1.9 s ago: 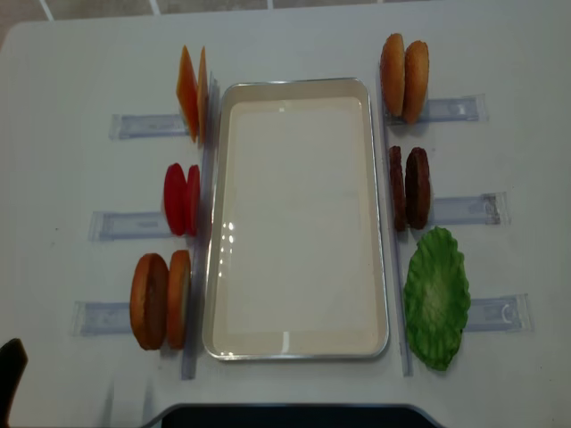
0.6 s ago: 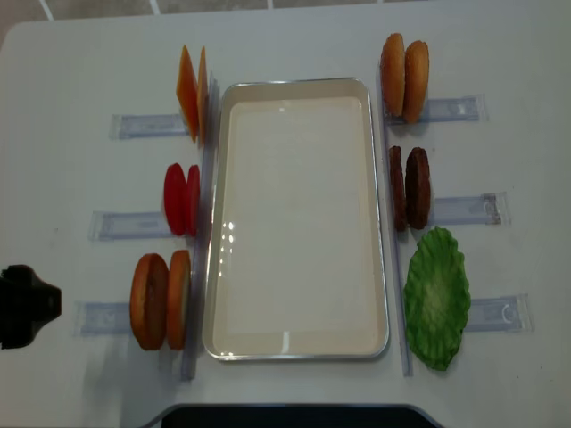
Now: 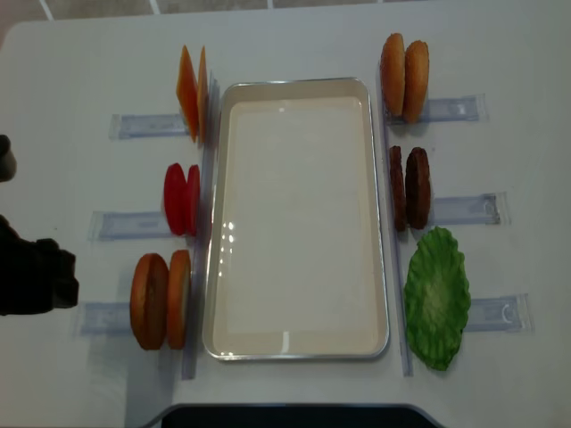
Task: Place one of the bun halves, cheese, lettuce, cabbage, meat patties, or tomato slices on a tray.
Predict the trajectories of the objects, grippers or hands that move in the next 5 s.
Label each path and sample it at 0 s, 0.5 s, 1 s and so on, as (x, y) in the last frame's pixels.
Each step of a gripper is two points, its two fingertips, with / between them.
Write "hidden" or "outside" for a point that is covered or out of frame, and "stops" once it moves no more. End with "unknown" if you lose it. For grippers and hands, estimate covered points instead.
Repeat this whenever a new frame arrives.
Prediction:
black robot gripper: (74, 301)/(43, 303) (79, 302)/(47, 304) (86, 302)/(51, 305) (93, 301)/(55, 306) (104, 302)/(65, 308) (116, 304)/(77, 310) (133, 302)/(94, 308) (159, 296)/(120, 301) (185, 289)/(145, 293) (191, 288)/(153, 292) (194, 290)/(157, 293)

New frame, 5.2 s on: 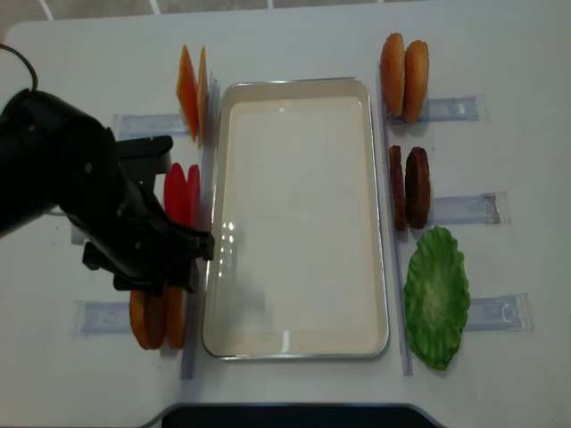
bun half with pale cut face: (178, 299) (177, 298) (185, 291) (193, 284) (226, 259) (266, 249) (296, 254) (306, 255) (308, 258) (306, 262) (301, 266)
black robot gripper: (194, 291)/(159, 293) (181, 290)/(163, 290) (186, 284)/(168, 285) (190, 277)/(172, 279) (220, 254)/(202, 257) (259, 243)/(242, 246) (289, 246)/(273, 249) (300, 247)/(283, 250) (301, 251)/(284, 254) (300, 254)/(283, 257) (295, 263)/(275, 267)

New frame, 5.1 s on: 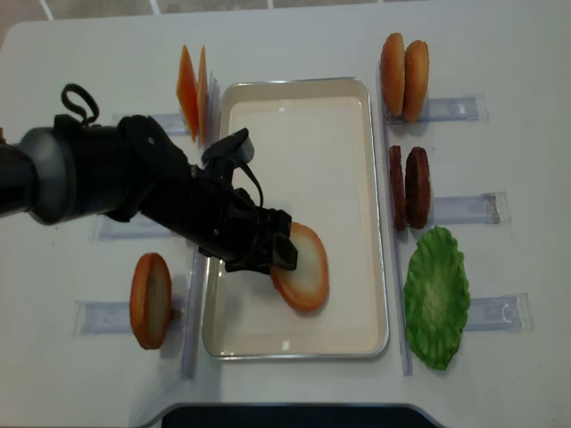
bun half with pale cut face: (299, 267) (292, 278) stops
black robot gripper: (294, 266)/(272, 270) (286, 276)/(255, 280) (281, 256)/(249, 259) (242, 235)/(207, 238) (182, 225)/(144, 227) (108, 236)/(65, 237) (70, 241)/(23, 243) (64, 238)/(17, 242) (39, 225)/(3, 230) (26, 276)/(1, 285) (28, 340)/(1, 352)

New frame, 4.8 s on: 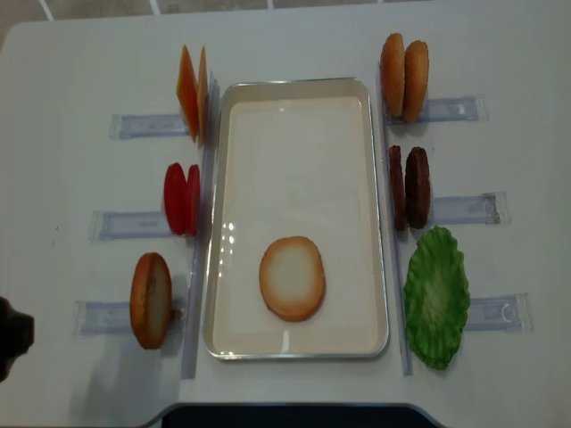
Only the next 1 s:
black robot gripper: (30, 339)/(2, 352) (23, 343)/(0, 353) (8, 336)/(0, 343)

